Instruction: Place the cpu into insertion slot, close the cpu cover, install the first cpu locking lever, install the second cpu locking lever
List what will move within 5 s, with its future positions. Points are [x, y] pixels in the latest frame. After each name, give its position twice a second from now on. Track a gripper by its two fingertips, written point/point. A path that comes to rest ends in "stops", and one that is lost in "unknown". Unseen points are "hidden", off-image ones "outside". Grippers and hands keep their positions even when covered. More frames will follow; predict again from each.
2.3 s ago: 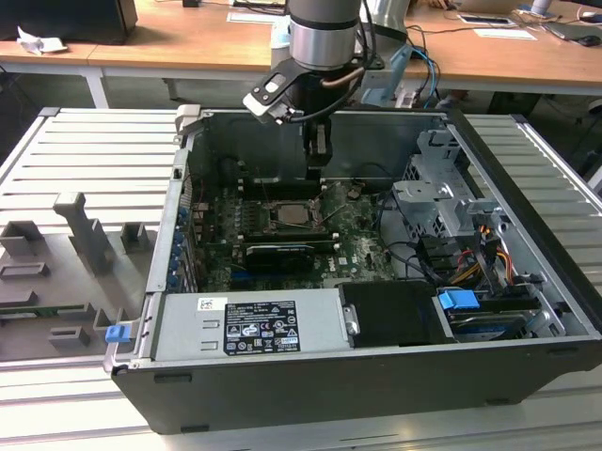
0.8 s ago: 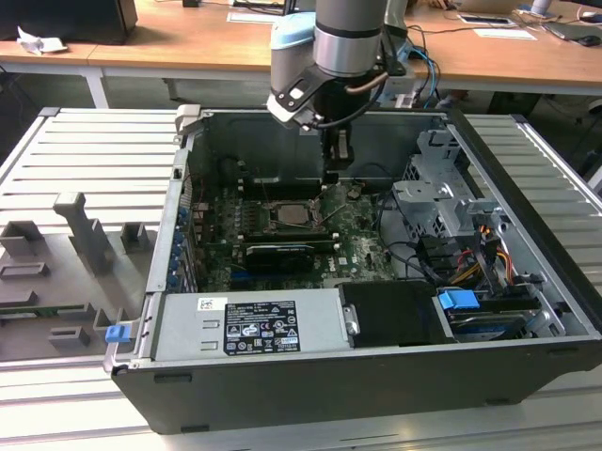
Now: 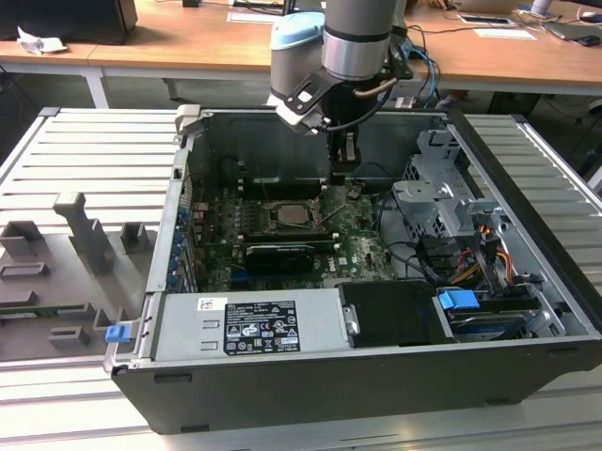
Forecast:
gripper: [336, 185]/[336, 185] [341, 187]/[341, 187] [346, 188]/[345, 188] [349, 189]/[348, 189] [352, 190]/[352, 190] [356, 191]/[356, 191] [355, 195]/[355, 195] [354, 196]/[354, 196] [352, 196]/[352, 196] [347, 196]/[347, 196] [344, 196]/[344, 196]

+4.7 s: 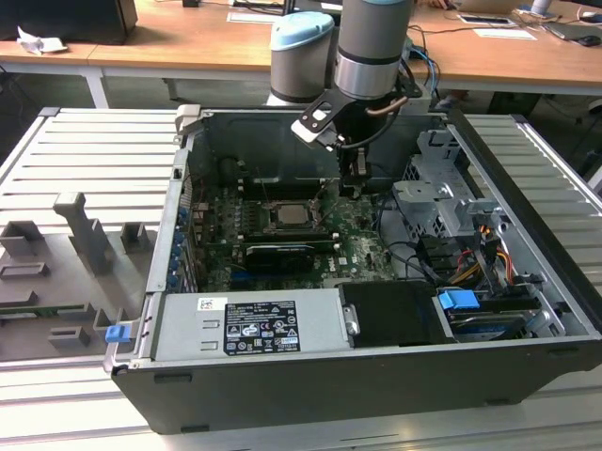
metal CPU locking lever: [319, 194] [318, 193] [317, 193] [316, 193] [315, 193] [313, 193] [311, 193] [309, 193] [307, 193] stops
gripper: [345, 196]/[345, 196] [343, 196]/[343, 196] [341, 196]/[341, 196] [338, 196]/[338, 196] [334, 196]/[334, 196] [331, 196]/[331, 196] [328, 197]/[328, 196] [323, 197]/[323, 197] [320, 198]/[320, 198] [317, 198]/[316, 198] [310, 200]/[310, 200]

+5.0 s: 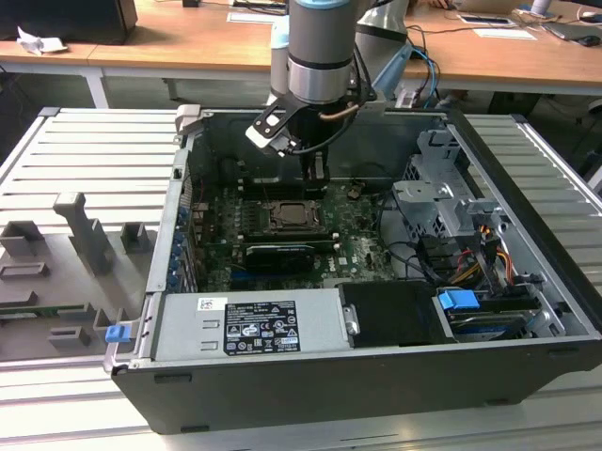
gripper: [310, 200]/[310, 200] [307, 201]/[307, 201] [301, 201]/[301, 201] [296, 201]/[295, 201] [293, 201]/[293, 201] [291, 201]/[291, 201] [291, 200]/[291, 200] [291, 198]/[291, 198] [292, 194]/[292, 194] [292, 190]/[292, 190] [292, 187]/[292, 186]

